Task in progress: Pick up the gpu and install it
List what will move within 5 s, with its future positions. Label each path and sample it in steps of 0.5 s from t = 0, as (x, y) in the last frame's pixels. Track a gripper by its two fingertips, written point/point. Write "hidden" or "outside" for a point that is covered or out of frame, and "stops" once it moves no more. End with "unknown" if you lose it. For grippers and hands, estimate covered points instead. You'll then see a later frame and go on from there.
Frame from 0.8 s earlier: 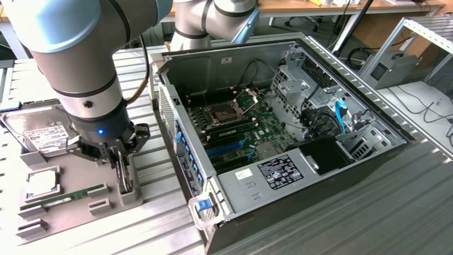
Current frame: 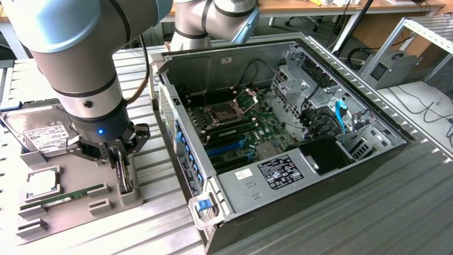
graphics card: (122, 165) (123, 165) (123, 165) (123, 164) (123, 164) (122, 162) (121, 159) (119, 153) (116, 146) (113, 138) (110, 131)
gripper: (127, 160)/(118, 162) (127, 160)/(118, 162) (127, 160)/(118, 162) (127, 160)/(118, 162) (127, 159)/(118, 162) (126, 157)/(117, 160) (125, 153)/(115, 156) (123, 149)/(113, 151) (121, 143)/(111, 145) (118, 133)/(107, 135) (115, 126)/(104, 129)

